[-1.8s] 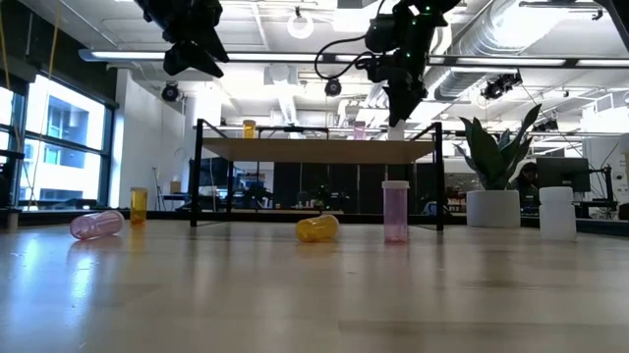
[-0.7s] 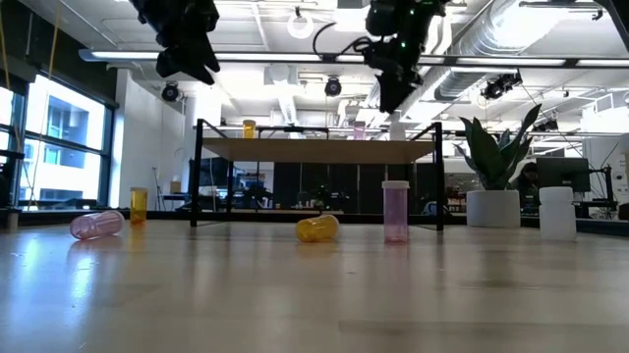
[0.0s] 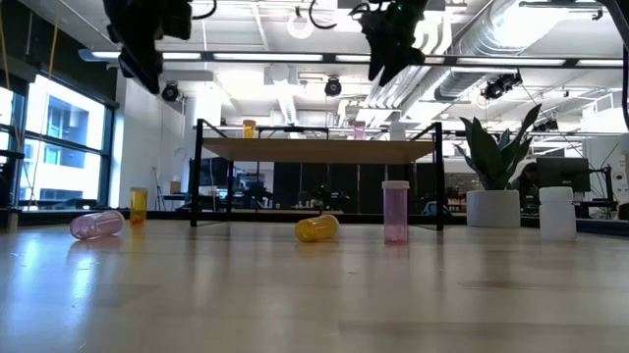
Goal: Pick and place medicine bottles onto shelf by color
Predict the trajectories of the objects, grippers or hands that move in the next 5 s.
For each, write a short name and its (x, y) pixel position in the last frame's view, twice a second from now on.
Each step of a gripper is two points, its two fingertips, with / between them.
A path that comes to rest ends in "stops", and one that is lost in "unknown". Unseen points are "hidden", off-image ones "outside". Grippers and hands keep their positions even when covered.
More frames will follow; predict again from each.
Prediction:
clear pale yellow bottle: hidden hidden hidden hidden hidden hidden hidden hidden hidden (11, 86) (107, 65)
robot's left gripper: (154, 91)/(153, 79) (99, 68)/(89, 48) outside outside outside outside outside outside outside (18, 73)/(3, 55) (220, 62)/(222, 54)
robot's right gripper: (370, 81)/(380, 87) (354, 63)/(366, 72) (348, 48)/(360, 59) (356, 49)/(368, 59) (358, 51)/(367, 60) (358, 51)/(367, 60) (358, 52)/(367, 60) (358, 52)/(368, 60) (358, 52)/(367, 60) (364, 46)/(372, 53) (373, 55)/(382, 60)

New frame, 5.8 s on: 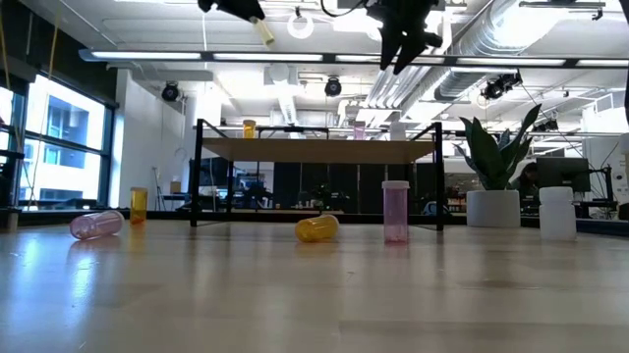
clear pale yellow bottle: (261, 30) (274, 66) (287, 101) (298, 119) (291, 127) (292, 129) (292, 132) stops
robot's left gripper: (258, 23)/(263, 20) (283, 44)/(288, 42) (290, 95)/(295, 92) (294, 112)/(300, 109) (289, 120)/(294, 118) (288, 125)/(293, 123) (289, 128)/(294, 126) (289, 130)/(295, 128) (290, 128)/(297, 126) (290, 106)/(297, 102) (278, 56)/(283, 52)
robot's right gripper: (383, 71)/(394, 75) (387, 74)/(398, 78) (388, 75)/(400, 78) (388, 75)/(400, 78) (388, 75)/(400, 78) (388, 75)/(400, 78) (388, 75)/(400, 78) (388, 75)/(400, 78) (388, 75)/(400, 78) (387, 75)/(400, 78) (365, 78)/(378, 83)

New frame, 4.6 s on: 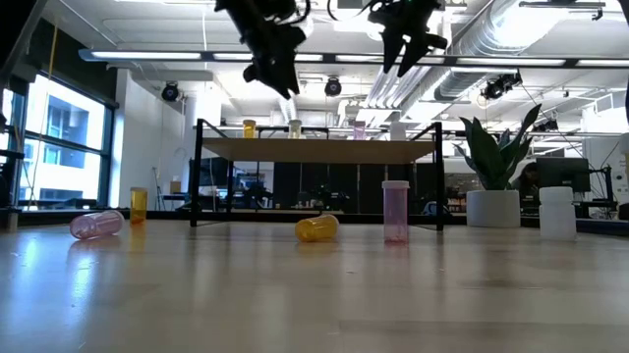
robot's left gripper: (289, 98)/(295, 94) (273, 48)/(278, 44) (257, 78)/(262, 72) (257, 83)/(262, 77) (259, 81)/(263, 75) (259, 81)/(263, 76) (258, 81)/(263, 76) (258, 82)/(263, 76) (254, 78)/(258, 73) (232, 73)/(237, 65) (229, 68)/(232, 57)
robot's right gripper: (386, 74)/(399, 78) (362, 81)/(375, 87) (352, 105)/(366, 109) (352, 114)/(367, 118) (348, 125)/(364, 129) (347, 126)/(363, 130) (342, 125)/(357, 129) (342, 124)/(357, 129) (345, 111)/(359, 116) (341, 69)/(351, 76) (364, 67)/(369, 75)

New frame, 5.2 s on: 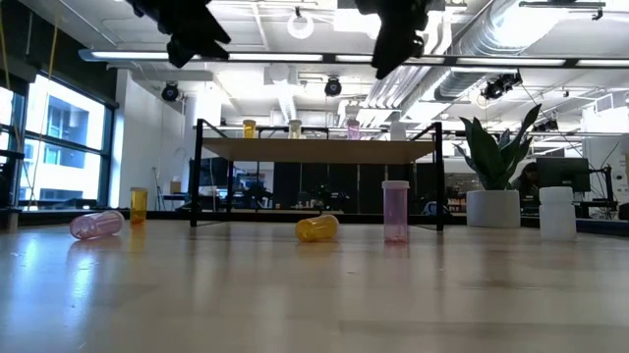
pink pill bottle: (395, 212) (395, 212) (395, 212) (395, 212) (395, 212) (395, 212) (395, 212) (391, 184) (368, 126) (357, 81) (363, 68)
robot's left gripper: (229, 56)/(229, 44) (225, 30)/(223, 13) (215, 12)/outside (214, 14)/outside (215, 14)/outside (215, 14)/outside (215, 14)/outside (215, 14)/outside (221, 24)/(217, 6) (227, 50)/(229, 38) (230, 54)/(234, 46)
robot's right gripper: (375, 69)/(379, 79) (406, 73)/(410, 91) (407, 107)/(407, 124) (400, 124)/(394, 135) (390, 145)/(383, 153) (392, 193)/(384, 196) (392, 197)/(386, 199) (391, 186)/(387, 190) (365, 108)/(366, 116) (352, 69)/(357, 75) (357, 56)/(364, 61)

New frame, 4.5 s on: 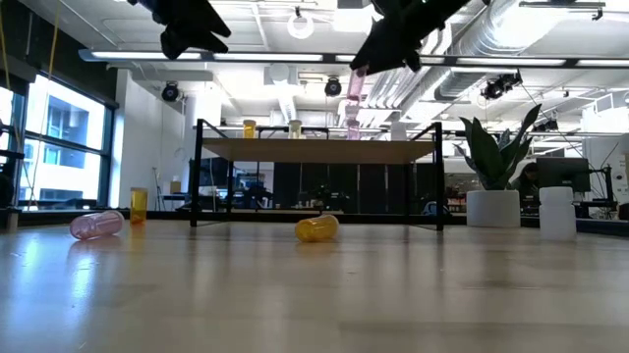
pink pill bottle: (357, 81) (363, 68) (352, 103) (353, 122) stops
robot's left gripper: (227, 50)/(229, 38) (230, 54)/(234, 46) (229, 56)/(233, 48) (228, 57)/(233, 49) (228, 57)/(233, 49) (228, 57)/(233, 49) (228, 57)/(233, 49) (228, 57)/(233, 49) (228, 57)/(233, 49) (227, 58)/(231, 51) (222, 65)/(225, 58)
robot's right gripper: (352, 69)/(357, 75) (357, 56)/(364, 61) (345, 91)/(350, 95) (348, 110)/(352, 113) (348, 117)/(353, 119) (349, 118)/(353, 120) (350, 118)/(355, 120) (349, 118)/(355, 119) (345, 114)/(351, 115) (344, 112)/(351, 114) (340, 103)/(347, 105)

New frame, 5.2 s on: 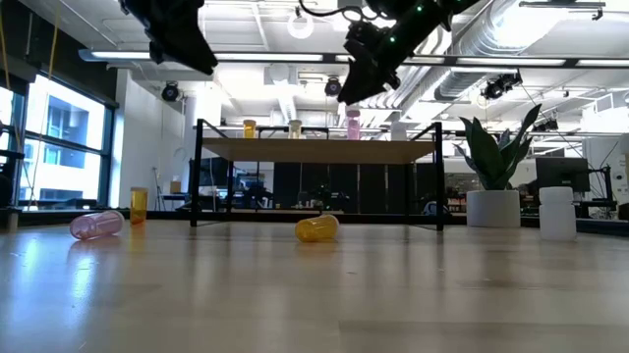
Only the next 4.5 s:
orange pill bottle: (139, 205) (139, 205) (139, 205) (139, 205) (139, 205) (139, 205) (139, 205) (138, 202) (138, 196) (138, 190)
robot's left gripper: (212, 74)/(216, 68) (193, 88)/(196, 83) (145, 122)/(154, 119) (126, 158)/(141, 156) (123, 171)/(145, 168) (125, 182)/(148, 181) (130, 194)/(153, 194) (128, 198)/(149, 199) (133, 198)/(143, 199) (135, 187)/(144, 187)
robot's right gripper: (338, 101)/(345, 104) (323, 67)/(331, 71) (331, 50)/(338, 52) (340, 62)/(346, 63) (345, 68)/(350, 68) stops

